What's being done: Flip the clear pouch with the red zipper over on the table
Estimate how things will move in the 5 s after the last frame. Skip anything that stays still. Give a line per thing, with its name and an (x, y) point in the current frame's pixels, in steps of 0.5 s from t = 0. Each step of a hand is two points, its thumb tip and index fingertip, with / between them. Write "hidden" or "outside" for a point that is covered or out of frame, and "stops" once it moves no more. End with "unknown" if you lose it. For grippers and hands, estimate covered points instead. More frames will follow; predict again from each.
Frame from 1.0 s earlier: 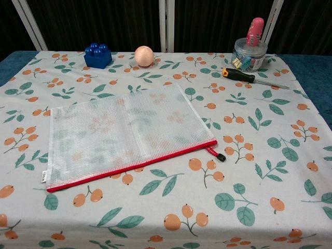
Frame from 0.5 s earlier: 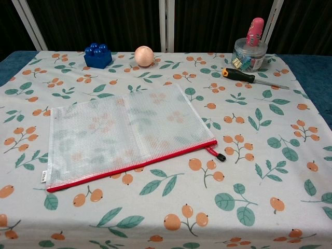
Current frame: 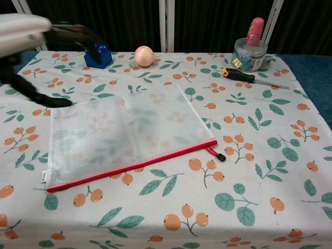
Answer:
clear mesh pouch with red zipper: (123, 133) (123, 133) (123, 133) (123, 133) (123, 132) (121, 129) (109, 122) (102, 120) (100, 119) (100, 112) (101, 95)
left robot hand: (72, 103)/(100, 62) (181, 144)/(204, 127) (202, 157)/(218, 144) (209, 158)/(214, 147) (208, 155)/(209, 149) (206, 122)/(204, 118) (153, 56)/(151, 47) (123, 44)/(124, 36) (117, 42)/(116, 33) (114, 45)/(111, 38) (112, 56)/(103, 52)
right robot hand: outside outside outside outside outside outside (296, 26)/(293, 0) (204, 36)/(187, 5) (156, 53)/(134, 16) (136, 46)/(121, 23) (123, 16)/(124, 9)

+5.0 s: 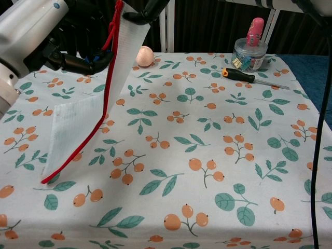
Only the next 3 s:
clear mesh pouch with red zipper: (101, 95) (133, 49) (161, 40) (163, 43) (168, 70) (172, 103) (174, 115)
left robot hand: (112, 56)/(103, 52) (105, 78)/(96, 76) (87, 108)/(81, 103) (70, 111)/(64, 107) (53, 113)/(57, 81) (17, 96)/(11, 59) outside
right robot hand: (123, 16)/(124, 9) outside outside outside (179, 28)/(178, 22) (236, 98)/(215, 84) outside

